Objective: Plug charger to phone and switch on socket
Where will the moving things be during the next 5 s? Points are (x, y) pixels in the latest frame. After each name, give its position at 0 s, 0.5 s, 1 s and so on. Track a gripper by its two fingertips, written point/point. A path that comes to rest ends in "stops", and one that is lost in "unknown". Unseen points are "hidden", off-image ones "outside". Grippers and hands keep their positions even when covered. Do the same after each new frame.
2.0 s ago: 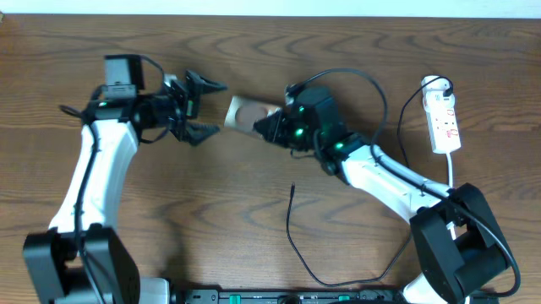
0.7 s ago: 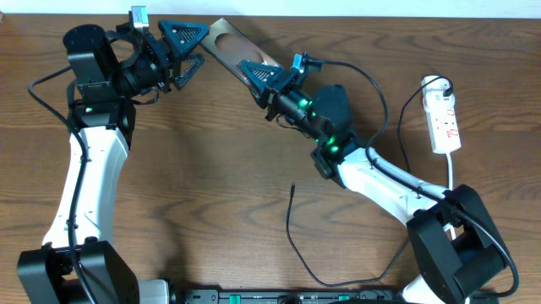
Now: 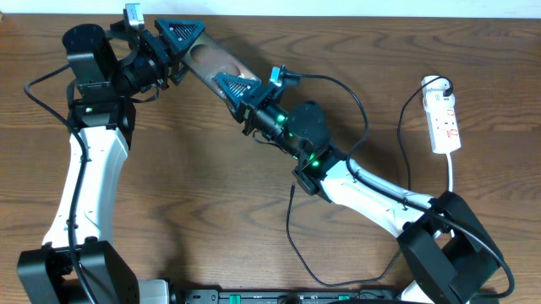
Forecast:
Galaxy smartphone: (221, 67) (219, 68) (216, 69) (214, 69) (213, 69) (212, 69) (212, 69) (212, 70) stops
robot's left gripper: (197, 46)/(203, 25) (198, 44)/(202, 26) (197, 43)/(200, 25) (198, 40)/(201, 30) (199, 39)/(201, 34) stops
robot's right gripper: (218, 79)/(218, 80) (210, 86)/(210, 86) (208, 86)/(208, 86) (210, 83)/(210, 83) (209, 83)/(209, 83) (208, 84)/(208, 84) (208, 84)/(208, 84) (207, 85)/(207, 86) (206, 86)/(206, 86) (206, 86)/(206, 86) (200, 86)/(198, 100)

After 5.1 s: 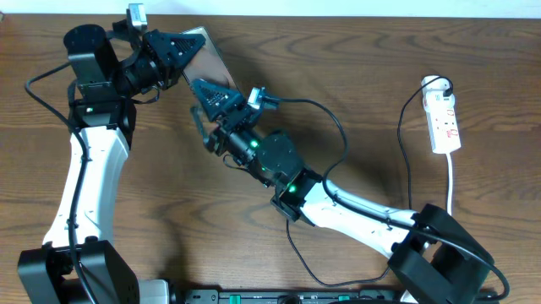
Galaxy smartphone: (207, 70) (182, 72) (121, 78) (122, 85) (122, 88) (124, 91) stops
robot's left gripper: (202, 38)/(203, 37) (165, 35)/(165, 34) (102, 44)/(102, 43) (113, 47)/(113, 47) (115, 50)/(115, 50) (116, 53)/(116, 52) stops
robot's right gripper: (196, 83)/(193, 109) (195, 84)/(193, 111) (191, 91)/(198, 111) (211, 90)/(235, 106) (241, 150)/(279, 160) (261, 174)/(300, 186) (261, 195)/(298, 207) (270, 195)/(302, 207) (270, 200)/(300, 210) (279, 199)/(301, 207) (280, 198)/(293, 203)

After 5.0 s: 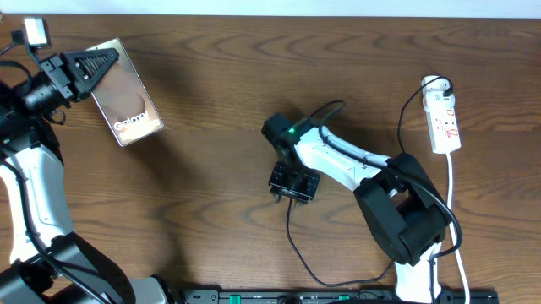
Galaxy smartphone: (125, 92) (125, 92) (125, 92) (125, 92) (125, 92) (125, 92) (128, 92) (136, 91) (144, 91) (149, 90) (150, 90)
black charger cable: (402, 247) (400, 247) (398, 246) (391, 241) (377, 227) (364, 217) (357, 217) (351, 210) (346, 203) (342, 198) (338, 194)
robot's left gripper: (117, 54)/(117, 54) (117, 54)/(117, 54) (117, 54)/(117, 54) (117, 54)/(117, 54) (117, 54)/(117, 54) (117, 54)/(117, 54) (127, 54)/(127, 53) (148, 53)/(148, 53) stops
robot's right gripper: (280, 198)/(293, 203) (281, 197)/(288, 199) (285, 197)/(285, 197) (281, 193)/(281, 193) (232, 165)/(232, 165) (216, 166)/(216, 166) (199, 193)/(199, 193) (195, 178)/(195, 178) (187, 167)/(187, 167) (181, 158)/(181, 158) (180, 157)/(180, 157)

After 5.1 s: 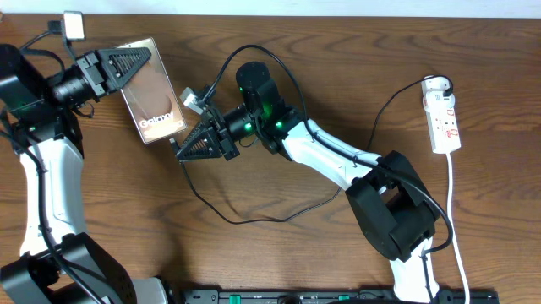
Galaxy smartphone: (150, 90) (153, 90) (154, 91) (154, 91) (152, 90) (152, 90) (152, 91) (152, 92) (152, 94) (140, 95) (128, 96)
black charger cable: (337, 193) (336, 193) (336, 193) (336, 193) (334, 190) (333, 189) (333, 189) (333, 189) (333, 188) (326, 187) (318, 185)
robot's left gripper: (150, 53)/(150, 53) (153, 53)/(153, 53) (153, 54)/(153, 54) (153, 54)/(153, 54) (152, 53)/(152, 53) (152, 54)/(152, 54) (152, 54)/(152, 54) (152, 54)/(153, 54) (154, 57)/(155, 57) (141, 57)/(141, 57) (107, 59)/(108, 59)
robot's right gripper: (179, 156)/(179, 156) (178, 154)/(178, 154) (177, 154)/(177, 154) (176, 153)/(176, 153) (174, 151)/(174, 151) (173, 151)/(173, 151) (173, 150)/(173, 150) (173, 150)/(173, 150) (175, 150)/(173, 132) (179, 145)/(178, 128) (209, 107)/(225, 113)

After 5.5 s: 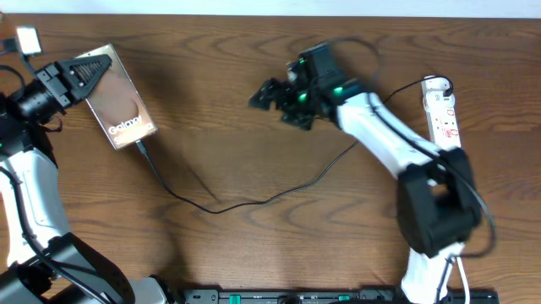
Galaxy smartphone: (116, 97) (163, 115) (203, 132) (209, 145) (210, 155) (210, 162) (210, 163) (211, 162) (214, 161) (220, 161) (221, 160)
black charger cable: (311, 183) (332, 206) (350, 224) (355, 226) (357, 228) (358, 231) stops
robot's left gripper: (110, 60)/(111, 59) (168, 76)/(168, 75) (207, 106)/(207, 105) (210, 123)/(210, 122) (208, 130)/(208, 130) (210, 142)/(211, 141) (209, 143)/(210, 142) (204, 143)/(209, 140) (203, 144)/(210, 139) (201, 145)/(211, 139) (196, 147)/(217, 134)
robot's right gripper: (253, 100)/(281, 116) (304, 90)/(343, 105) (315, 103)/(356, 118) (311, 106)/(353, 119) stops

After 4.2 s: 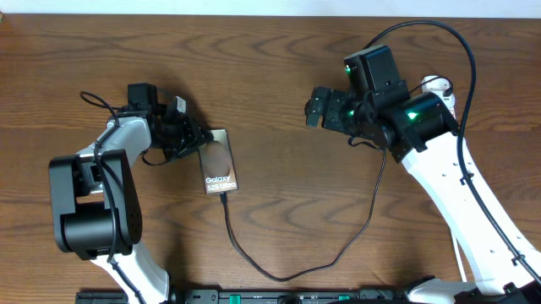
robot's left gripper: (201, 145)/(211, 139) (200, 147)/(212, 139) (194, 147)/(217, 132) (183, 144)/(203, 128) (163, 100)/(191, 94) (148, 100)/(182, 97) stops
robot's right gripper: (308, 108)/(350, 119) (308, 108)/(350, 119) (308, 108)/(350, 119) (308, 108)/(351, 118) (311, 107)/(354, 117) (312, 110)/(355, 120) (320, 110)/(365, 120) (397, 98)/(440, 121) (445, 109)/(486, 136) (447, 109)/(488, 132) (446, 106)/(480, 117)

